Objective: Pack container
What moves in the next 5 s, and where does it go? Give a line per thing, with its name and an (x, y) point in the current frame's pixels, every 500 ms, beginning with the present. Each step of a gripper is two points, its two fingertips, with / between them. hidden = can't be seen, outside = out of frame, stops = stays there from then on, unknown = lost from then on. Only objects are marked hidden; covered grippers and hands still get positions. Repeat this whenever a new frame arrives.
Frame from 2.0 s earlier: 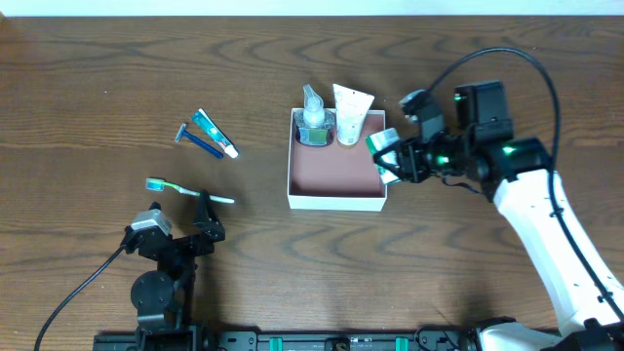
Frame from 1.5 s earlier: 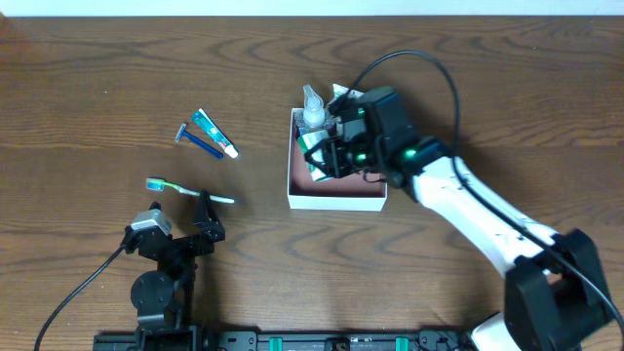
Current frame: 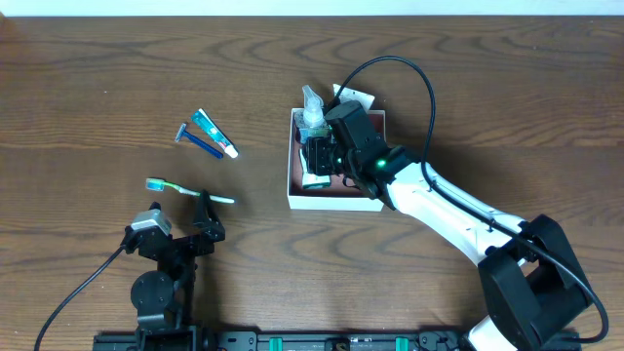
left gripper: (155, 203)/(205, 191) (155, 203)/(205, 191) (155, 203)/(205, 191) (155, 203)/(205, 191) (155, 203)/(205, 191) (157, 202)/(206, 191) (165, 194)/(215, 192) (168, 168)/(216, 183) (172, 163)/(219, 184) (172, 162)/(216, 182) (176, 184)/(214, 183)
right gripper: (307, 149)/(311, 176) (305, 148)/(312, 180) (347, 143)/(350, 176) (431, 129)/(425, 159) (486, 115)/(473, 138) (505, 118)/(492, 139) (508, 120)/(495, 140) (516, 122)/(503, 142) (539, 128)/(527, 148) (511, 117)/(508, 146) (510, 118)/(508, 148)

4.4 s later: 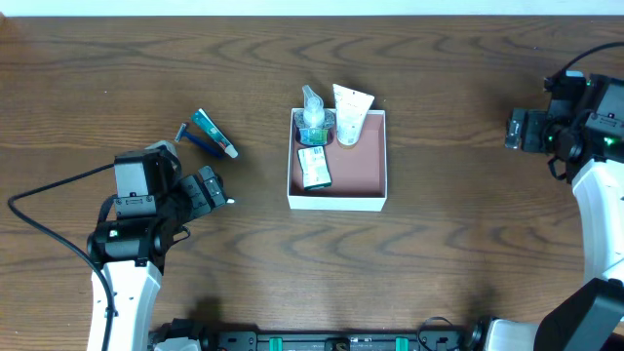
green toothbrush: (190, 191) (190, 191) (190, 191) (190, 191) (186, 201) (186, 199) (206, 181) (250, 145) (324, 131) (363, 140) hidden
left gripper: (173, 160)/(219, 180) (174, 178)/(213, 184) (183, 208)/(218, 182) (182, 207)/(213, 177) (185, 214)/(209, 191) (190, 210)/(201, 202) (209, 197)/(216, 193) (248, 171)/(256, 170) (316, 164)/(324, 166) (352, 167)/(361, 170) (356, 168)/(368, 172)

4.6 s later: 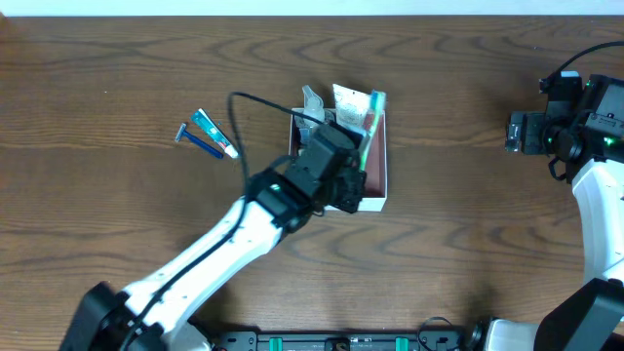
green toothbrush: (369, 142) hidden hidden hidden hidden (362, 164) stops
left gripper: (358, 168)/(367, 171) (356, 168)/(368, 173) (354, 169)/(369, 175) (326, 162)/(348, 169) (260, 142)/(294, 149) (193, 122)/(241, 130) (190, 134)/(230, 134) (189, 151)/(221, 132) (184, 156)/(214, 129) (182, 153)/(210, 128) (180, 151)/(206, 127)

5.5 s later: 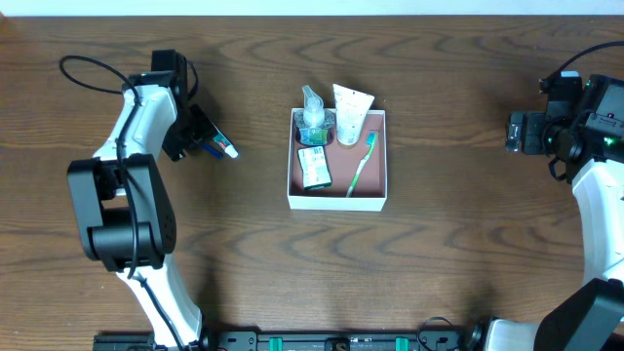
blue razor: (199, 141) (199, 141) (200, 141) (194, 139) (204, 136) (274, 131) (345, 126) (363, 140) (368, 159) (371, 169) (371, 169)
left gripper: (181, 149)/(206, 129) (185, 149)/(206, 133) (195, 146)/(204, 139) (191, 144)/(199, 138) (201, 140)/(210, 136) (271, 134)/(279, 133) (340, 128)/(349, 130) (358, 140)/(367, 142) (363, 156)/(372, 158) (353, 150)/(370, 155) (298, 118)/(319, 125)

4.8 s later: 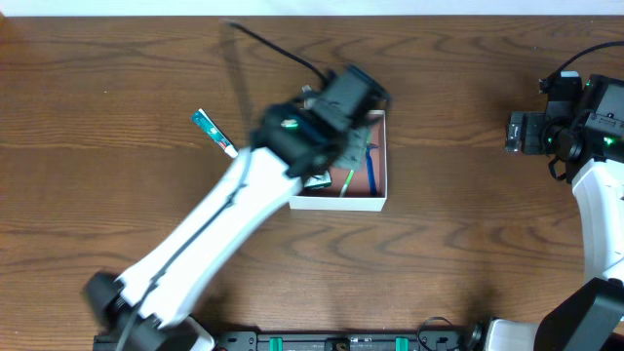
small toothpaste tube: (215, 134) (215, 134) (215, 134) (215, 134) (215, 134) (215, 134) (216, 134) (215, 123) (247, 111) (329, 112) (366, 144)
left gripper: (340, 138)/(360, 145) (234, 88)/(258, 94) (223, 108)/(247, 103) (212, 128)/(236, 112) (208, 139)/(232, 121) (208, 140)/(230, 126) (211, 139)/(226, 130) (211, 127)/(223, 121) (241, 119)/(254, 116) (318, 125)/(332, 128) (357, 149)/(370, 153)

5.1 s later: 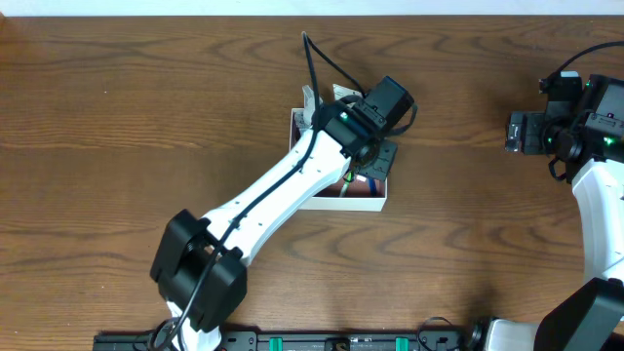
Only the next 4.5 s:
small toothpaste tube: (368, 154) (364, 147) (362, 161) (363, 169) stops
left gripper: (360, 156)/(372, 160) (356, 148)/(371, 153) (353, 147)/(376, 154) (350, 148)/(378, 157) (289, 154)/(334, 165) (164, 190)/(238, 194) (55, 237)/(146, 228) (113, 193)/(185, 186) (147, 184)/(210, 185) (166, 189)/(223, 191)

